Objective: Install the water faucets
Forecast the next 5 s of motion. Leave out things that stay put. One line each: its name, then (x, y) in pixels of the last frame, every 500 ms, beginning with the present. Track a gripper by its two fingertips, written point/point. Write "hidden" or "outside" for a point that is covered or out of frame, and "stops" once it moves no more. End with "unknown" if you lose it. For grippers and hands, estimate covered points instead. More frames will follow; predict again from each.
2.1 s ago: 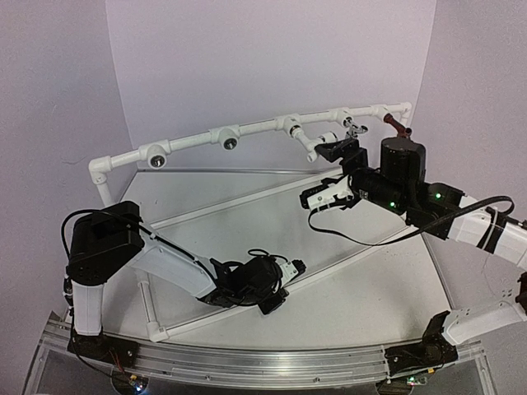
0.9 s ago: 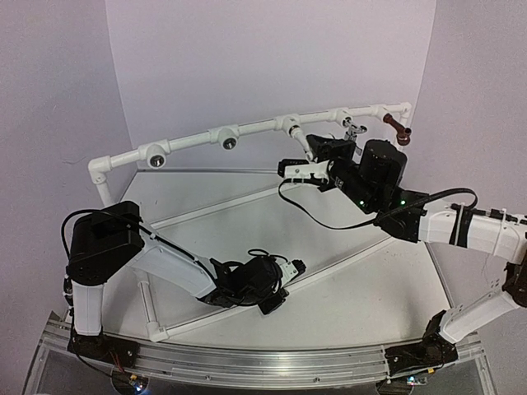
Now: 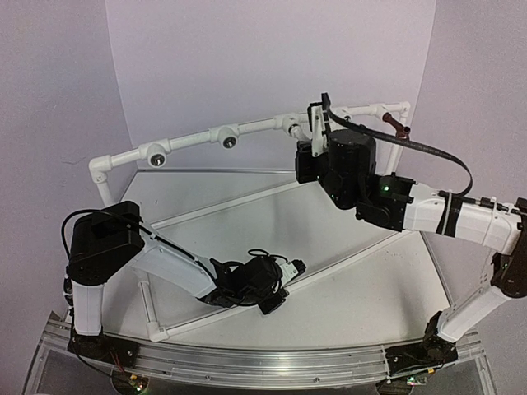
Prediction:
white plastic faucet: (307, 147) (302, 149) (305, 148) (306, 147) (306, 147) (306, 147) (306, 147) (306, 146) (305, 143) (310, 138) (316, 141)
right gripper: (314, 142)/(301, 146) (304, 153)/(301, 143) (321, 157)/(320, 138) (333, 153)/(326, 145) (342, 144)/(324, 162) (326, 139)/(312, 183) (304, 135)/(301, 176) (302, 135)/(302, 156) (305, 135)/(302, 151) (314, 140)/(301, 143) (312, 147)/(309, 134)

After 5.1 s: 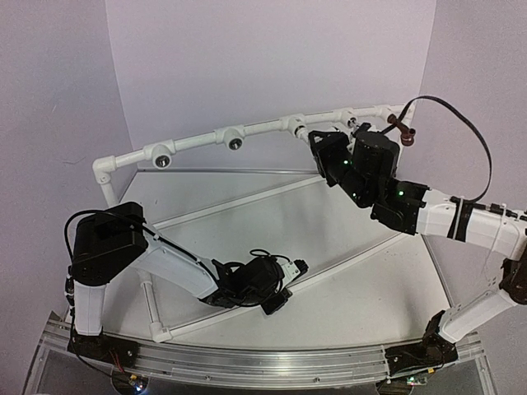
white plastic faucet: (317, 142) (317, 142) (318, 142) (318, 142) (318, 142) (317, 142) (316, 145) (310, 149) stops
right gripper: (312, 148)/(310, 133) (321, 149)/(317, 117) (350, 163)/(343, 128) (354, 126)/(329, 151) (328, 133)/(328, 178) (308, 132)/(309, 157) (306, 134)/(305, 147) (314, 142)/(301, 137) (311, 147)/(306, 128) (323, 151)/(311, 121) (343, 148)/(328, 139)

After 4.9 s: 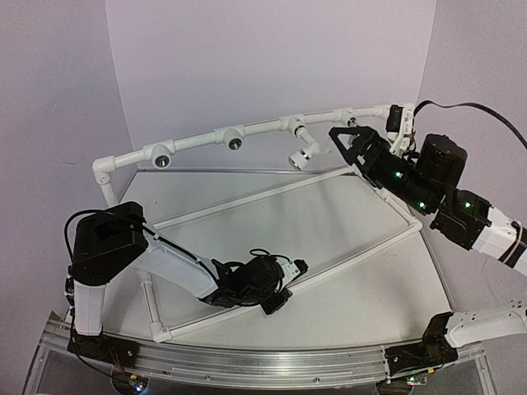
white plastic faucet: (306, 149) (306, 149) (306, 149) (306, 147) (306, 141) (315, 140) stops
right gripper: (346, 151)/(329, 132) (334, 140)/(325, 160) (317, 134)/(314, 173) (303, 134)/(303, 161) (307, 133)/(301, 146) (311, 145)/(307, 138) (319, 153)/(311, 132) (333, 158)/(314, 147) (333, 142)/(318, 171) (318, 122)/(315, 168) (314, 121)/(310, 158)

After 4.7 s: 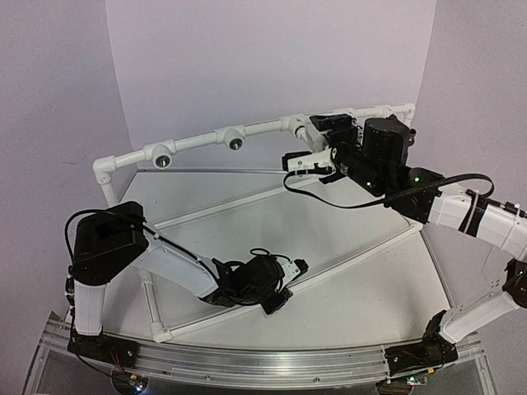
white plastic faucet: (318, 141) (317, 143) (314, 146) (305, 144) (304, 146) (306, 147) (306, 147) (306, 147) (306, 143) (308, 140) (315, 139)
right gripper: (310, 117)/(312, 160) (318, 125)/(309, 155) (323, 133)/(306, 149) (308, 145)/(301, 133) (309, 152)/(299, 130) (323, 157)/(307, 135) (329, 147)/(319, 153) (307, 131)/(307, 168) (305, 129)/(302, 159) (308, 134)/(300, 144) (309, 147)/(301, 131)

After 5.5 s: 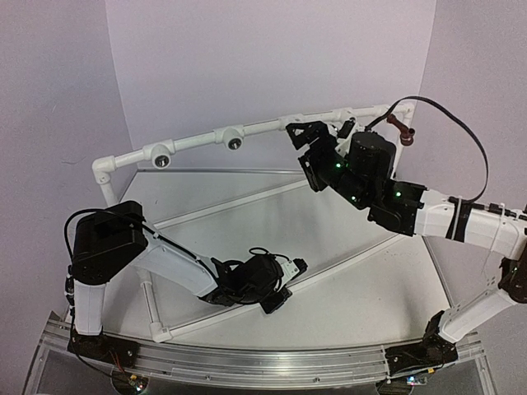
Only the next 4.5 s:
right gripper: (300, 159)/(287, 126) (331, 150)/(315, 142) (346, 164)/(332, 171) (330, 148)/(323, 167) (315, 132)/(314, 162) (312, 131)/(309, 153) (318, 134)/(304, 145) (317, 134)/(302, 128) (312, 135)/(289, 124) (326, 144)/(307, 141)

